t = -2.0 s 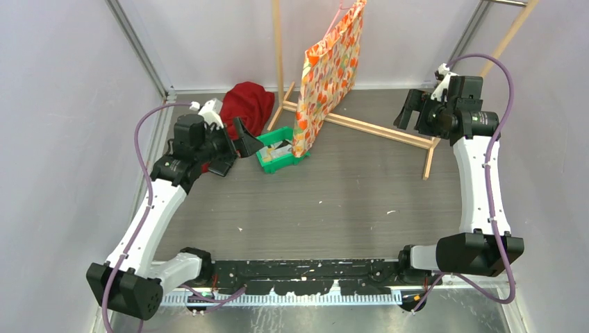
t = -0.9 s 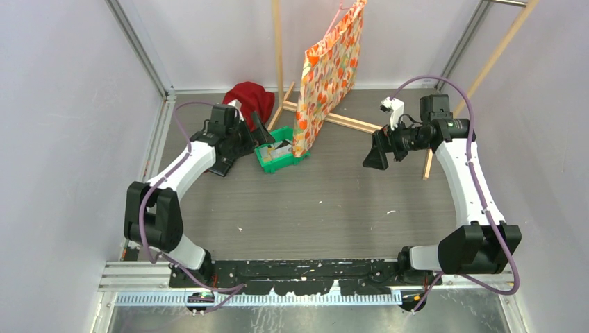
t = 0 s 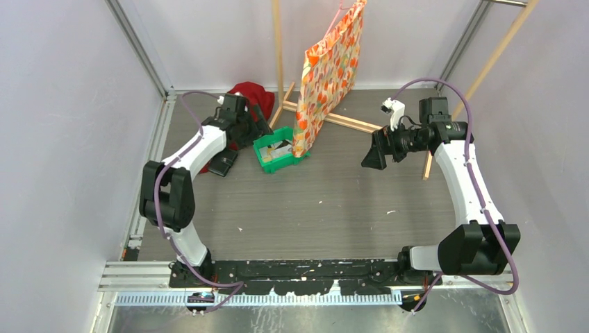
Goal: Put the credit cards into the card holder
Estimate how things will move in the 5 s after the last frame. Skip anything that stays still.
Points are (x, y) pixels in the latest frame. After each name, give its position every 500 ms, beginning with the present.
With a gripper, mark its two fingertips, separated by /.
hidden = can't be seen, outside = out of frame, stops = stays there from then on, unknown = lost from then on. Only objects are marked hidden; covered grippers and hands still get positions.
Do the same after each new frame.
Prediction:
green plastic bin: (282, 150) (282, 150) (282, 150) (281, 153) (281, 168) (289, 187) (310, 198) (322, 191) stops
robot's left gripper: (255, 143)/(273, 133) (249, 145)/(264, 139) (252, 151)/(263, 147) (255, 153)/(262, 151) (258, 153)/(260, 153) (269, 180)/(272, 180) (295, 179)/(297, 181) (305, 160)/(315, 169) (226, 147)/(249, 151) (213, 165)/(226, 162) (211, 165)/(226, 161)
robot's right gripper: (363, 163)/(379, 152) (363, 163)/(378, 153) (362, 162)/(378, 153) (362, 162)/(378, 153) (362, 163)/(378, 154) (361, 166)/(376, 157) (359, 173)/(374, 165) stops

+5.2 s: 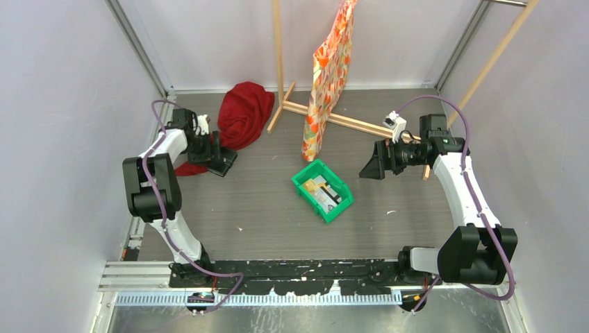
black card holder: (222, 161) (222, 161) (227, 163) (247, 181) (270, 208) (269, 215) stops
robot's left gripper: (207, 164)/(224, 161) (209, 167)/(223, 164) (217, 168)/(223, 166) (238, 182)/(240, 181) (261, 215)/(263, 214) (260, 223)/(262, 222) stops
robot's right gripper: (361, 174)/(375, 167) (360, 174)/(374, 167) (360, 175)/(374, 168) (352, 188)/(362, 175) (310, 213)/(311, 189) (270, 223)/(271, 201) (264, 223)/(264, 210) (265, 217)/(264, 213) (267, 217)/(267, 209) (269, 219)/(268, 205) (268, 217)/(268, 215)

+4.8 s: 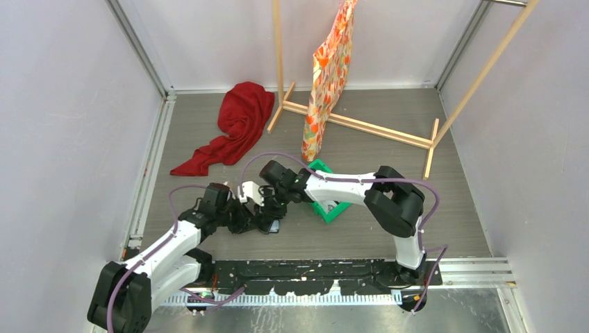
green plastic bin: (322, 191) (322, 191) (322, 191) (322, 191) (322, 191) (325, 192) (328, 187) (329, 185) stops
black card holder: (268, 217) (270, 217) (283, 217) (281, 215) (278, 216) (290, 220) stops
robot's left gripper: (259, 225)/(261, 224) (260, 225)/(261, 224) (257, 212)/(270, 204) (261, 210)/(275, 206) (260, 216)/(273, 212) (268, 216)/(269, 216) (266, 201)/(272, 199) (271, 191)/(278, 189) (286, 171)/(296, 172) (289, 157)/(309, 163) (293, 153)/(311, 158)
robot's right gripper: (268, 218)/(268, 213) (277, 215)/(277, 214) (293, 217)/(293, 216) (286, 204)/(286, 203) (287, 205)/(287, 204) (303, 221)/(303, 219) (312, 231)/(314, 220) (310, 201)/(312, 191) (339, 182)/(350, 173) (336, 174)/(347, 166) (344, 173)/(346, 172)

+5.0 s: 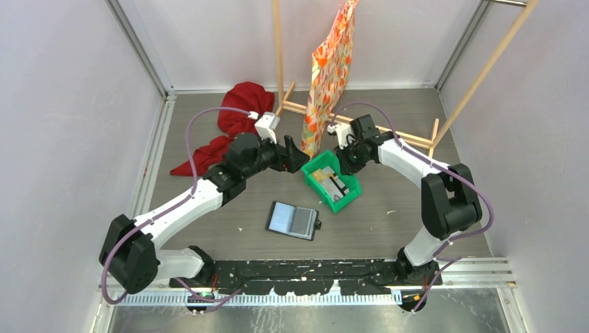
green plastic bin: (331, 181) (344, 186) (344, 186) (344, 186) (344, 186) (343, 186) (342, 187) (341, 187) (341, 187) (337, 184) (335, 182)
robot's left gripper: (292, 152)/(310, 157) (329, 155)/(343, 169) (336, 165)/(349, 177) (338, 170)/(350, 181) (333, 172)/(346, 183) (329, 177)/(350, 183) (330, 172)/(348, 171) (309, 181)/(331, 178) (320, 183)/(338, 179) (310, 162)/(329, 162) (329, 169)/(347, 172)
robot's right gripper: (343, 173)/(345, 171) (356, 178)/(359, 177) (348, 179)/(363, 175) (355, 178)/(365, 175) (357, 181)/(368, 178) (363, 177)/(373, 176) (363, 173)/(374, 173) (355, 179)/(364, 179) (352, 188)/(359, 186) (348, 187)/(356, 185) (359, 179)/(367, 178)

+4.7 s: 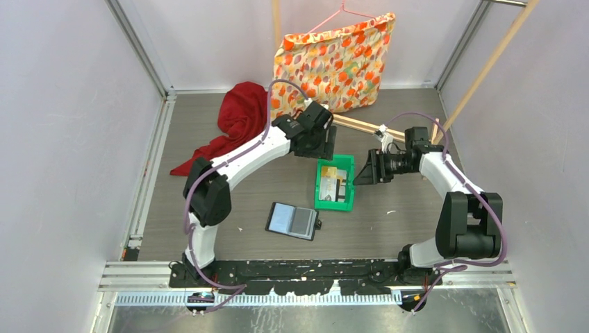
green plastic bin: (335, 182) (335, 182) (334, 183) (332, 183) (330, 183) (325, 181) (320, 178) stops
robot's left gripper: (312, 157)/(332, 159) (330, 172)/(346, 174) (324, 181)/(343, 185) (323, 184)/(340, 188) (322, 182)/(334, 186) (319, 179)/(327, 182) (316, 176)/(323, 179) (315, 173)/(320, 175) (312, 169)/(314, 170) (310, 171)/(311, 171) (306, 168)/(307, 168)

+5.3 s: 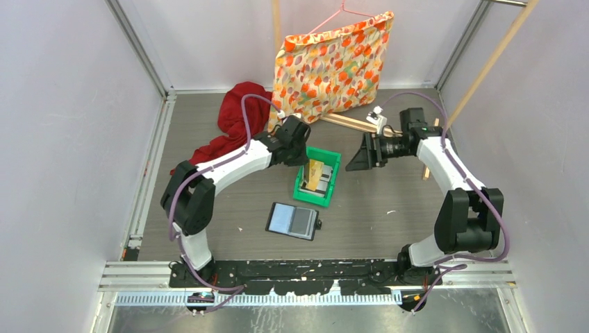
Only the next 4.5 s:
dark credit card: (306, 171) (316, 166) (319, 157) stops
robot's left gripper: (305, 163)/(306, 163) (313, 160)/(313, 160) (316, 152)/(317, 152) (315, 152)/(316, 152) (315, 151)/(315, 151) (313, 153)/(317, 151) (306, 157)/(314, 154) (296, 168)/(307, 166) (309, 174)/(317, 174) (314, 172)/(317, 172)
robot's right gripper: (346, 169)/(354, 167) (322, 166)/(333, 168) (316, 163)/(328, 165) (313, 165)/(325, 166) (312, 163)/(322, 164) (313, 166)/(322, 167) (315, 168)/(324, 170) (311, 164)/(320, 169) stops

